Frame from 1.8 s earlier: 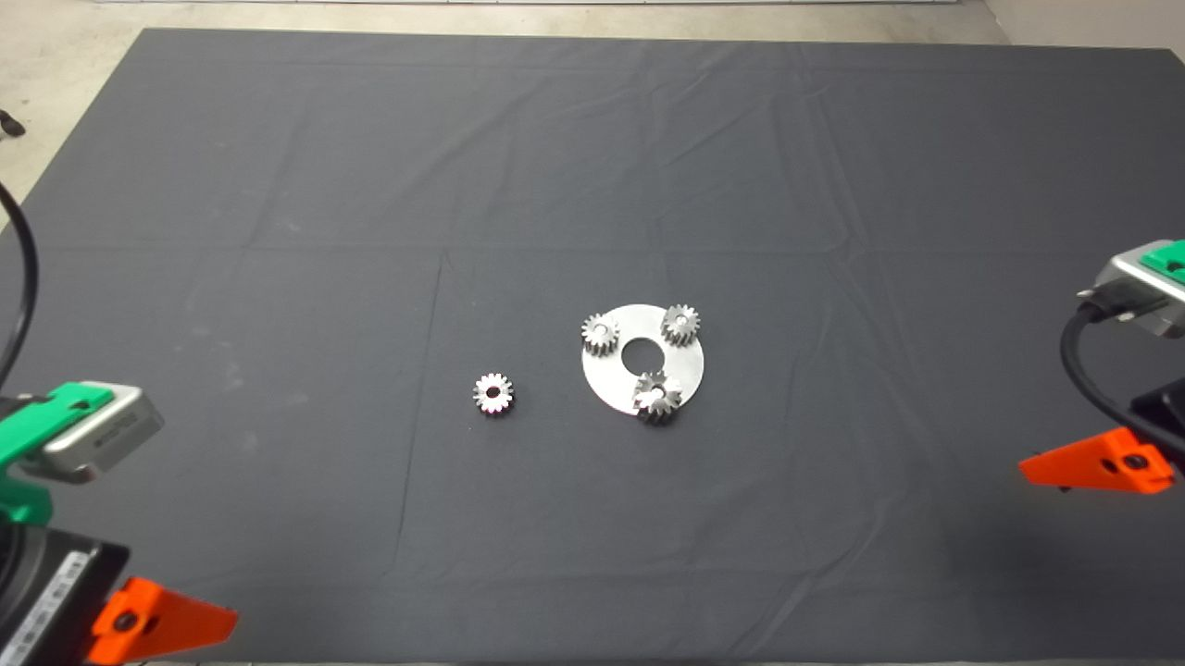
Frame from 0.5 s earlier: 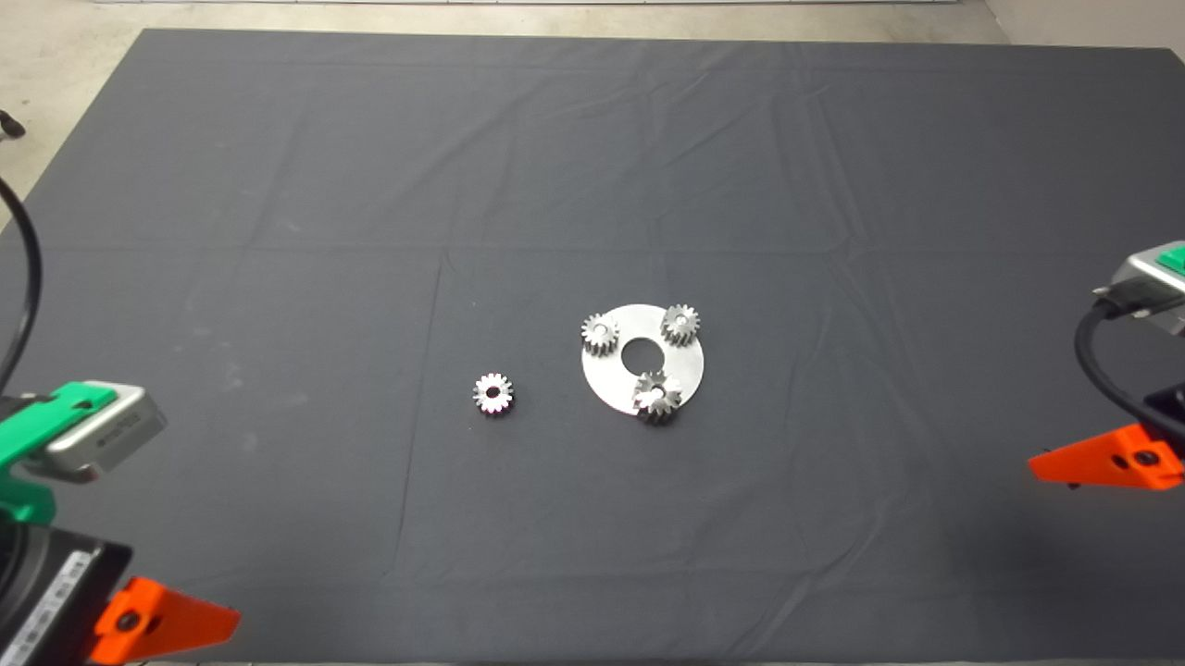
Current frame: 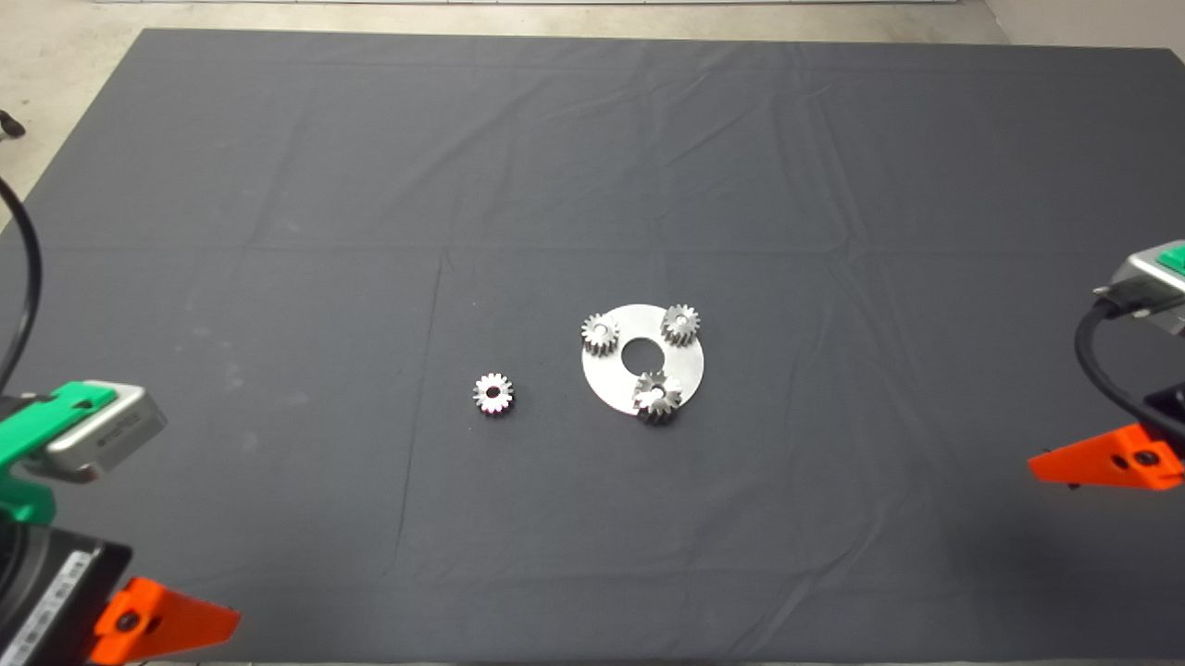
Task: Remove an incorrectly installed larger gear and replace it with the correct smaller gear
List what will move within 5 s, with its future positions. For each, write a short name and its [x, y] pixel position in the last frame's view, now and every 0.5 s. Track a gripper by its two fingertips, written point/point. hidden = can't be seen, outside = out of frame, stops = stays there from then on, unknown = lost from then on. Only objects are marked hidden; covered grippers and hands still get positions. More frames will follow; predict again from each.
robot's left gripper: [98, 591]/[226, 619] [98, 591]/[226, 619] [100, 591]/[227, 620] [120, 585]/[243, 624] [153, 573]/[270, 622] [142, 577]/[261, 620] [99, 594]/[226, 616] stops
robot's right gripper: [1049, 470]/[1165, 430] [1052, 470]/[1168, 431] [1053, 470]/[1169, 432] [1053, 470]/[1169, 432] [1044, 470]/[1158, 431] [879, 467]/[961, 403] [757, 429]/[828, 369] [681, 426]/[749, 369] [645, 412]/[712, 355] [627, 429]/[691, 369] [627, 411]/[693, 357]

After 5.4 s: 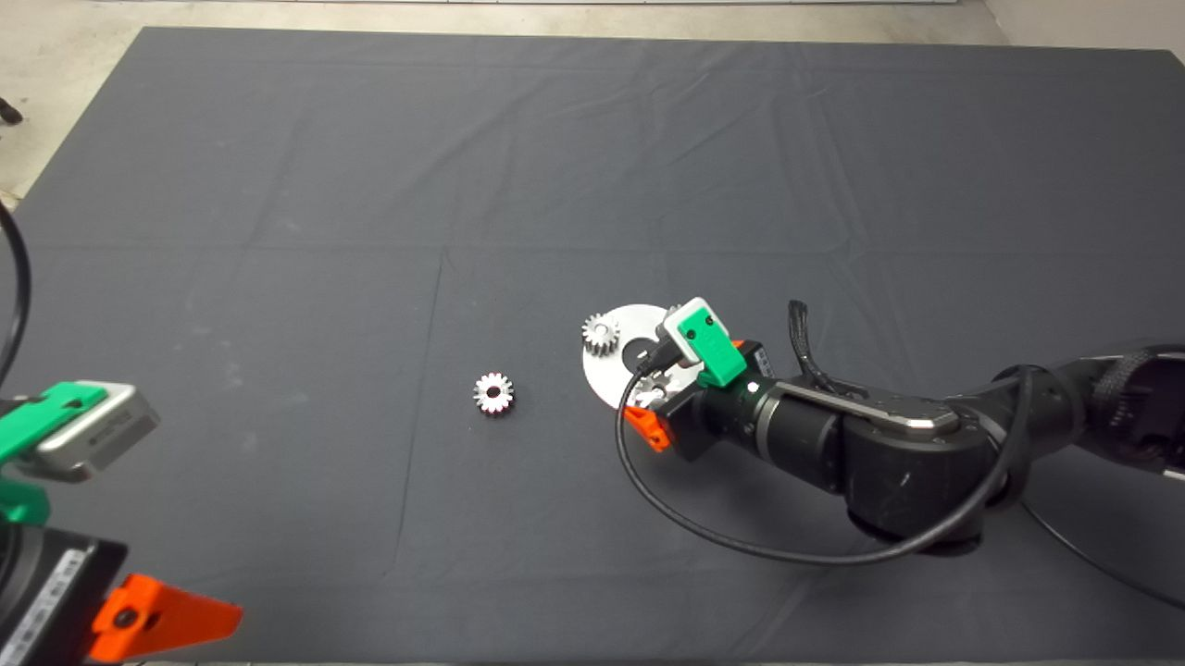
robot's right gripper: [631, 405]/[698, 355] [634, 410]/[700, 361] [634, 412]/[699, 362] [638, 405]/[703, 359] [621, 411]/[686, 364] [626, 415]/[690, 370] [628, 413]/[688, 372] [631, 410]/[685, 376] [633, 409]/[683, 381] [636, 408]/[679, 383] [636, 406]/[674, 387]

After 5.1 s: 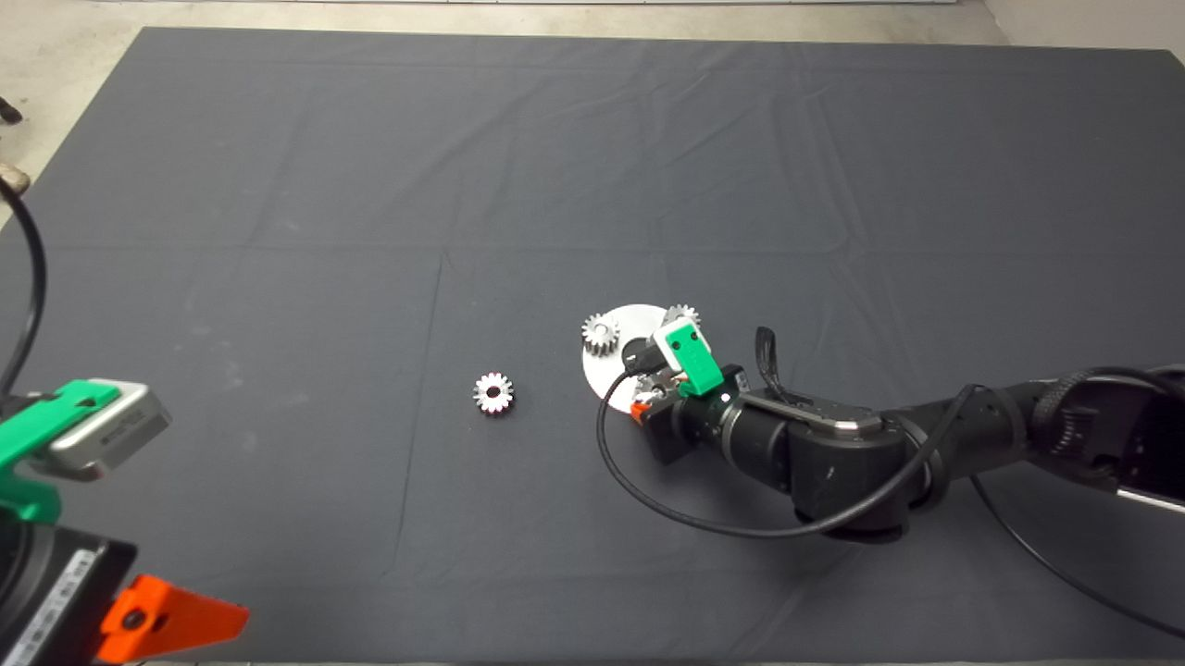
large dark metal gear: [657, 398] [657, 398] [657, 398] [654, 408] [702, 401] [743, 400] [776, 403] [794, 403] [783, 396] [777, 399] [776, 405]
robot's right gripper: [637, 406]/[672, 387] [637, 405]/[672, 388] [638, 406]/[671, 389] [633, 427]/[667, 406] [654, 417]/[688, 394] [774, 399]/[810, 382] [796, 409]/[833, 394] [774, 411]/[810, 400] [761, 400]/[797, 389] [760, 400]/[797, 389] [742, 397]/[784, 383]

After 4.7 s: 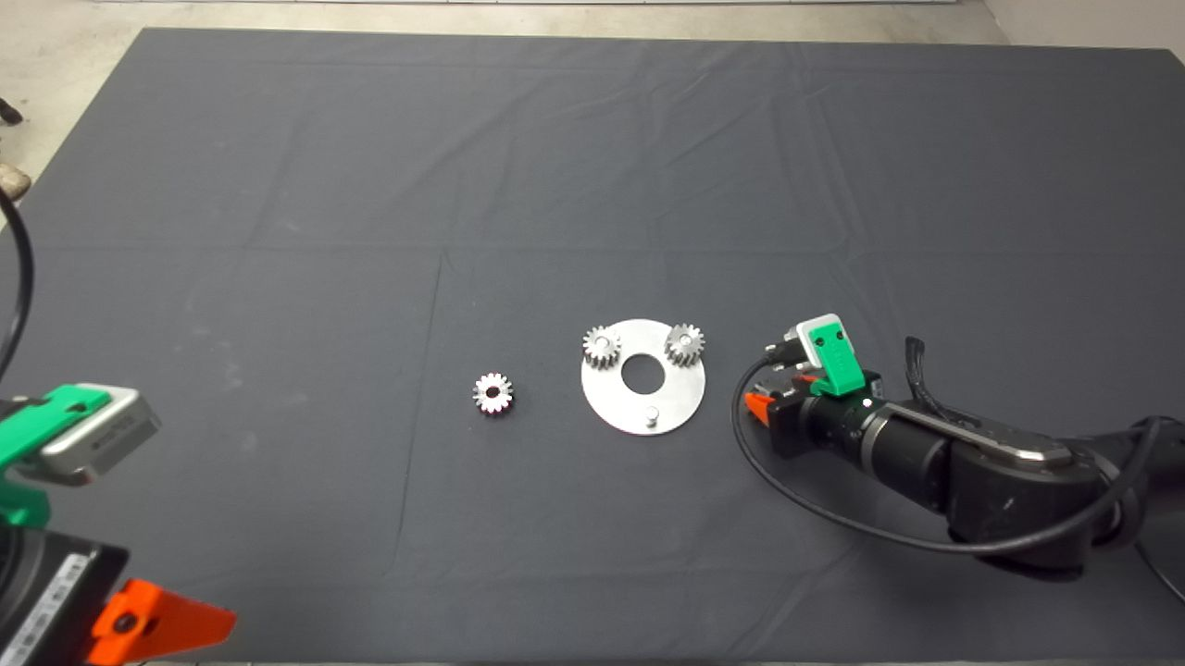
robot's left gripper: [92, 595]/[222, 621] [91, 595]/[222, 621] [92, 592]/[222, 617] [114, 498]/[241, 514] [213, 418]/[324, 435] [320, 382]/[417, 395] [363, 381]/[457, 394] [405, 395]/[496, 404] [408, 385]/[499, 388] [425, 401]/[511, 403] [450, 403]/[533, 408]
robot's right gripper: [754, 397]/[793, 385] [739, 400]/[785, 383] [752, 379]/[806, 355] [870, 366]/[945, 337] [995, 364]/[1092, 329] [1003, 374]/[1112, 336] [1012, 343]/[1126, 299] [1015, 345]/[1130, 300] [1019, 362]/[1131, 312] stops

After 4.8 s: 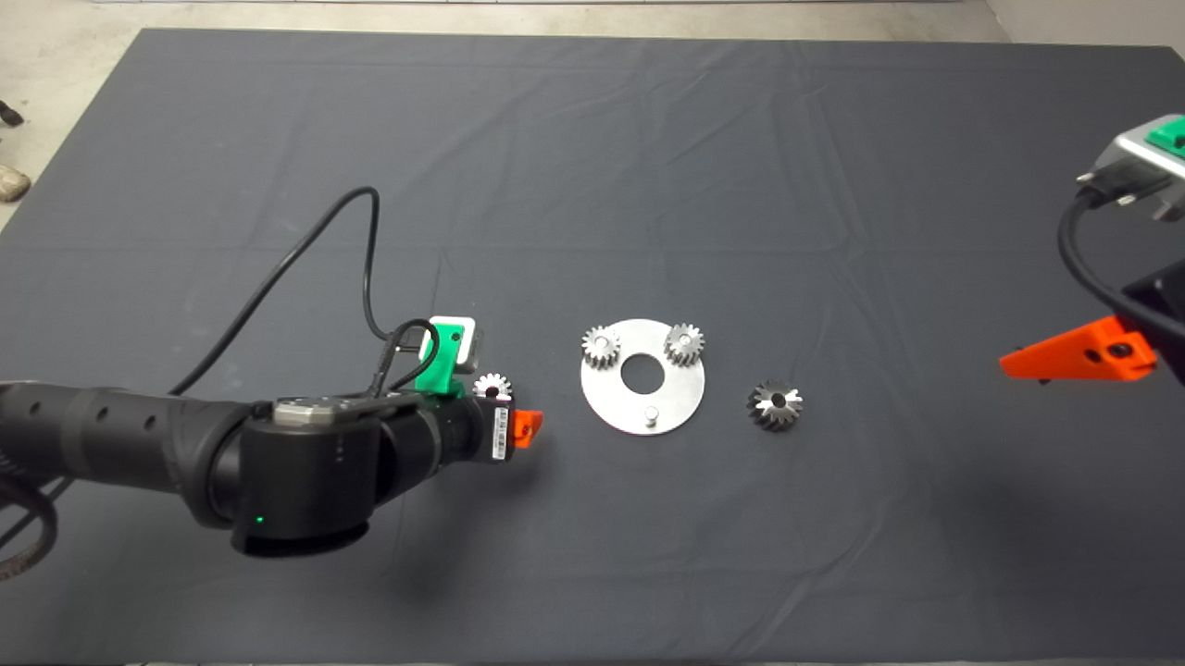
robot's left gripper: [449, 408]/[533, 414] [458, 397]/[539, 405] [459, 394]/[535, 402] [462, 393]/[530, 402] [466, 393]/[526, 401] [474, 389]/[526, 397] [479, 389]/[524, 397] [484, 391]/[521, 398] [489, 393]/[519, 399] [496, 395]/[524, 400] [512, 397]/[539, 404]

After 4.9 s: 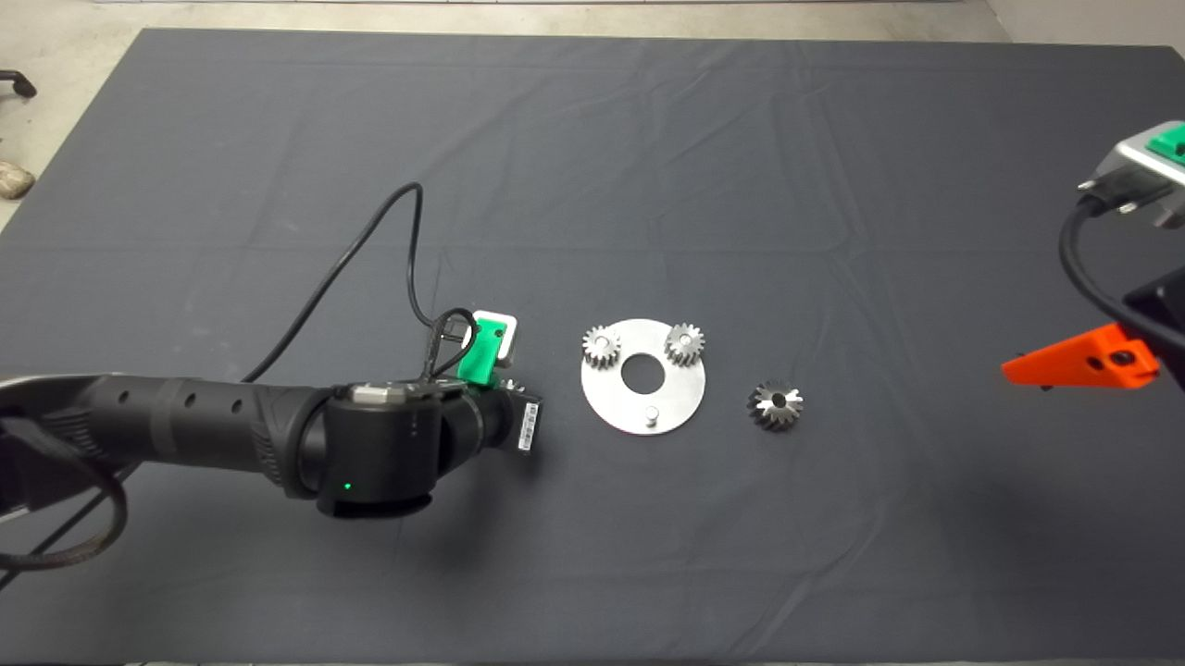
robot's left gripper: [500, 398]/[527, 403] [562, 394]/[590, 403] [663, 425]/[694, 439] [701, 424]/[731, 443] [715, 415]/[744, 438] [696, 376]/[720, 398] [669, 377]/[692, 398] [661, 390]/[684, 412] [658, 402]/[681, 425] [665, 411]/[688, 432] [659, 402]/[682, 423]

